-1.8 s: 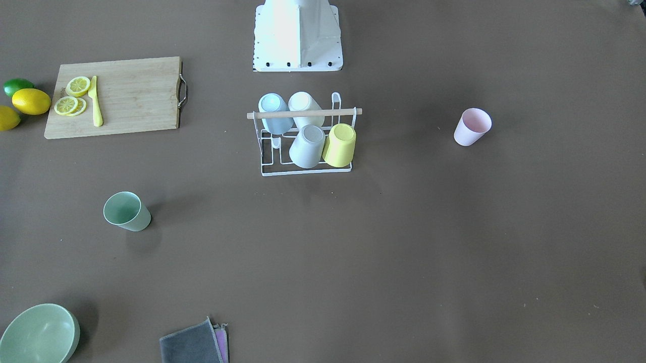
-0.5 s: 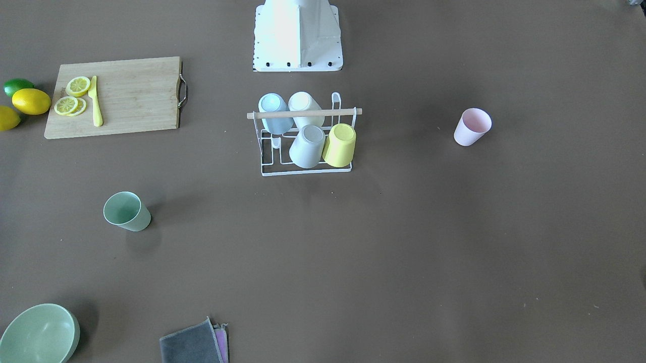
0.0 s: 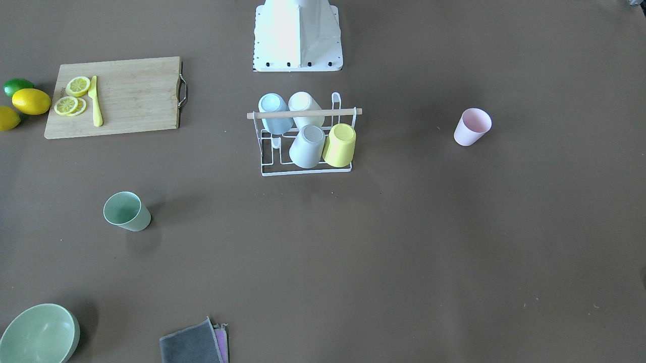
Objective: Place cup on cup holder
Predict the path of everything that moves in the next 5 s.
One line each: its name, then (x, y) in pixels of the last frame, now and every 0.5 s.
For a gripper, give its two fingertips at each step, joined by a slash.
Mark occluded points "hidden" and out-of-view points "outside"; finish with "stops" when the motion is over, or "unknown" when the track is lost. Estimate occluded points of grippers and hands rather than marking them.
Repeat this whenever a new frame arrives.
robot's left gripper: outside outside outside outside/(617, 152) (605, 158)/(563, 152) (567, 148)/(526, 142) (527, 146)/(491, 134) (509, 141)/(476, 125) (500, 140)/(469, 123) (493, 140)/(462, 123) (492, 140)/(463, 123)
robot's right gripper: outside outside outside outside outside outside (26, 258)/outside (93, 268)/(43, 276) (132, 268)/(86, 277) (147, 256)/(104, 265) (158, 239)/(116, 247)

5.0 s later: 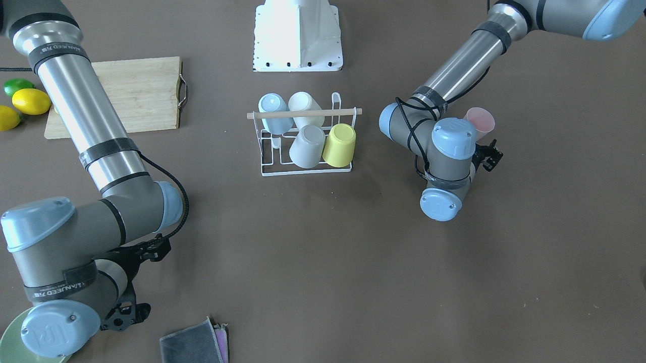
pink cup: (475, 126) (477, 125) (479, 123) (496, 125) (499, 123) (496, 121) (492, 119) (462, 110) (425, 99) (388, 88) (351, 77)
robot's left gripper: (493, 140)/(463, 123) (494, 139)/(465, 121) (492, 134)/(466, 119) (499, 131)/(478, 120) (523, 137)/(499, 126) (521, 151)/(500, 135) (517, 127)/(495, 111) (482, 118)/(460, 98) (443, 107)/(421, 85) (403, 85)/(382, 61) (365, 82)/(344, 62)
robot's right gripper: (159, 238)/(117, 246) (166, 227)/(126, 235) (162, 221)/(123, 231) (162, 215)/(124, 226) (159, 213)/(121, 225) (155, 211)/(117, 224) (151, 210)/(113, 223) (149, 210)/(120, 220) (139, 215)/(110, 225) (134, 219)/(102, 231) (132, 226)/(97, 243)

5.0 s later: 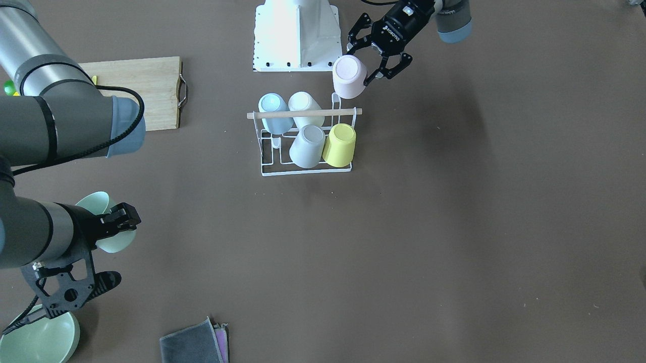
pink cup: (349, 77) (344, 80) (338, 83) (335, 88) (336, 99) (337, 106) stops
mint green cup: (105, 222) (115, 222) (124, 223) (145, 218) (192, 201) (229, 182) (248, 161) (268, 140) (276, 134) stops
robot's left gripper: (364, 83)/(343, 63) (355, 84)/(334, 66) (348, 89)/(328, 71) (348, 90)/(328, 73) (349, 90)/(328, 73) (356, 88)/(327, 64) (392, 98)/(359, 75) (458, 139)/(424, 119) (567, 138)/(529, 130) (610, 125)/(574, 124) outside/(623, 115)
robot's right gripper: (131, 227)/(96, 244) (139, 237)/(103, 258) (151, 234)/(118, 256) (166, 213)/(138, 241) (215, 198)/(195, 227) (253, 174)/(236, 206) (282, 135)/(271, 168) (288, 117)/(281, 150) (293, 125)/(285, 155) stops

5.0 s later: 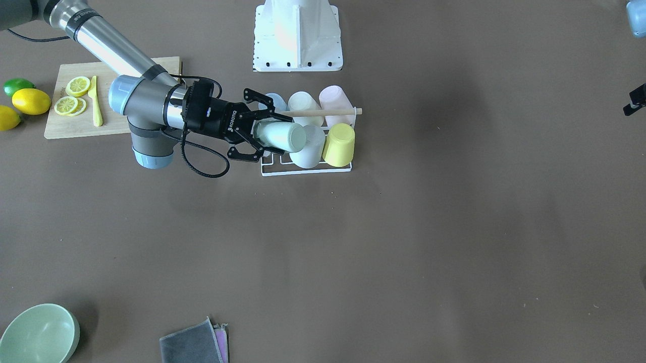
mint green cup: (280, 135) (279, 134) (277, 133) (272, 133) (272, 139) (273, 146) stops
robot's left gripper: outside/(625, 114) outside outside outside stops
robot's right gripper: (294, 123)/(286, 153) (293, 124)/(286, 153) (290, 121)/(283, 150) (284, 120)/(277, 151) (271, 114)/(261, 156) (227, 166)/(200, 213) (164, 255)/(110, 295) (129, 261)/(71, 279) (97, 207)/(49, 211) (38, 179)/outside outside

